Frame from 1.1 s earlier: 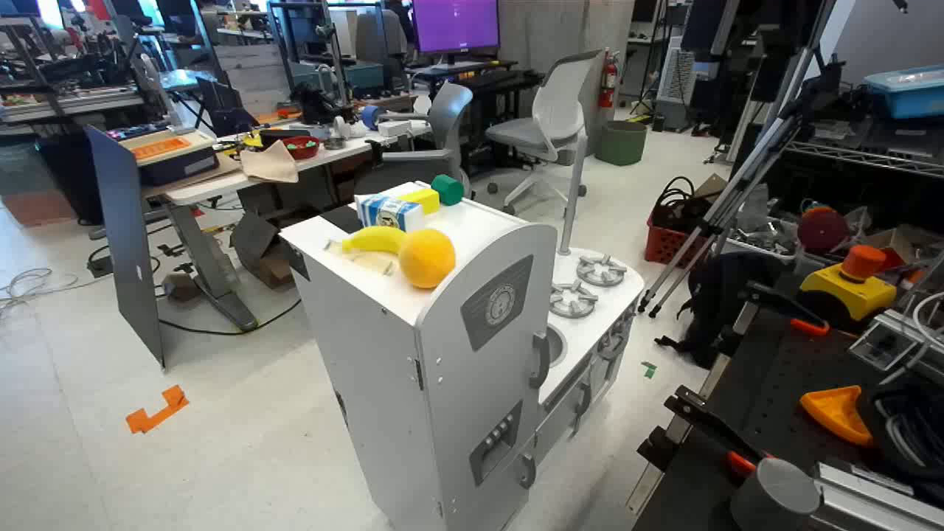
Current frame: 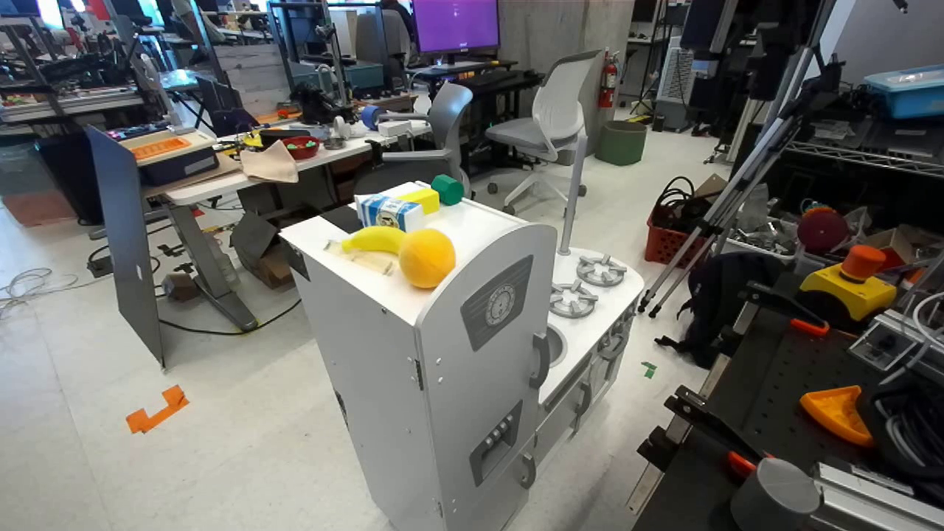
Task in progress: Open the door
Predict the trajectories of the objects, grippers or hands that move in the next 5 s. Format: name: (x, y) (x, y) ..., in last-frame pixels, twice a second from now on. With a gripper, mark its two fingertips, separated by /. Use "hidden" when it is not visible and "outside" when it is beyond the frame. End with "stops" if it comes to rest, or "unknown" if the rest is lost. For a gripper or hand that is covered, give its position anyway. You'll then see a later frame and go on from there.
gray toy fridge door: (491, 376) (491, 376) (491, 376) (491, 376) (491, 376) (491, 376) (491, 376) (491, 376) (491, 376) (510, 395) (527, 416)
gripper: (762, 98)/(706, 108) (762, 98)/(706, 108) (762, 98)/(706, 108) (762, 98)/(706, 108) (752, 108)/(696, 116) (672, 144)/(613, 139) (611, 161)/(553, 155) (575, 198)/(518, 196) (572, 230)/(514, 231) (599, 254)/(540, 264) (663, 292)/(608, 316)

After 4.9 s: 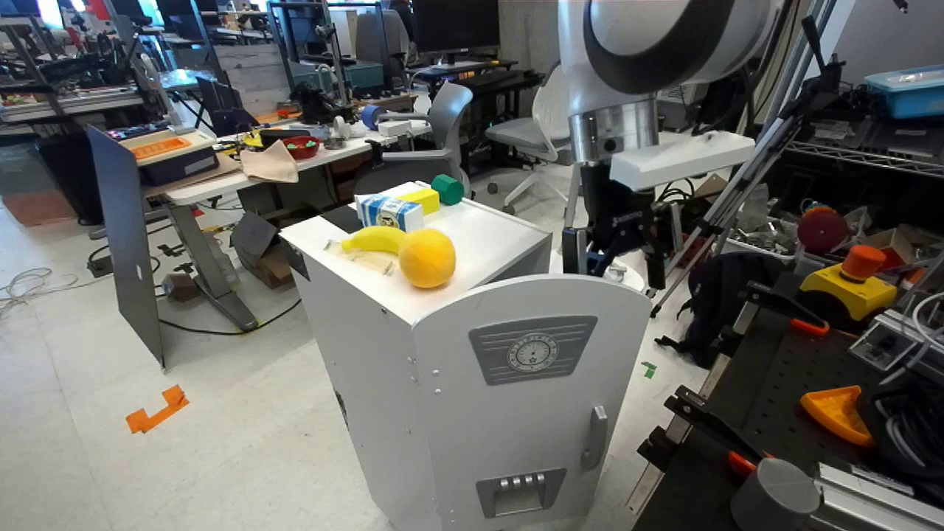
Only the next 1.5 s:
gray toy fridge door: (527, 412) (531, 443) stops
gripper: (656, 288)/(600, 310) (705, 315)/(653, 343) (726, 326)/(676, 356) (701, 280)/(657, 306)

